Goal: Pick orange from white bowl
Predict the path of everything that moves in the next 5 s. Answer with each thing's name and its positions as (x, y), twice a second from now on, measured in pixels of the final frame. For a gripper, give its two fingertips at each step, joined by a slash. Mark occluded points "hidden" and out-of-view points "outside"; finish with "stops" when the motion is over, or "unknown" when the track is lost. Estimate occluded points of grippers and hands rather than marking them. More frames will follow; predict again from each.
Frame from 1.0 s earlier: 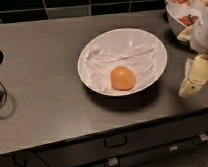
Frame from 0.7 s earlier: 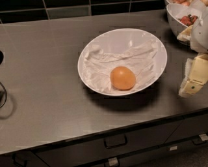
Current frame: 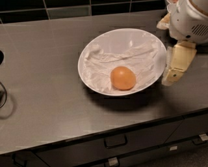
robot gripper: (159, 27)/(166, 84) (144, 25)/(154, 80) (137, 28)/(147, 79) (135, 34)/(142, 78) (133, 40)/(139, 76) (129, 44)/(135, 77) (126, 47)/(131, 78) (124, 51)/(129, 81) (120, 59)/(124, 88) (120, 61)/(124, 89) (119, 62)/(123, 89)

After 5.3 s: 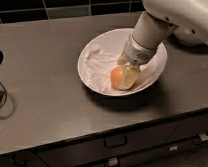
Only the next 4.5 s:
orange: (123, 78) (123, 78) (123, 78) (123, 79) (123, 79) (123, 80) (123, 78) (124, 74) (125, 65) (127, 60)
white paper towel: (120, 68) (120, 68) (120, 69) (119, 69) (119, 71) (118, 71) (118, 71) (118, 69) (116, 64) (119, 70)
robot gripper: (119, 64)/(123, 89) (119, 65)/(123, 90) (120, 68)/(124, 92) (120, 69)/(124, 93) (122, 70)/(124, 94) (122, 71)/(123, 94) (123, 70)/(124, 92) (124, 65)/(125, 89) (124, 55)/(126, 81) (126, 50)/(128, 77)

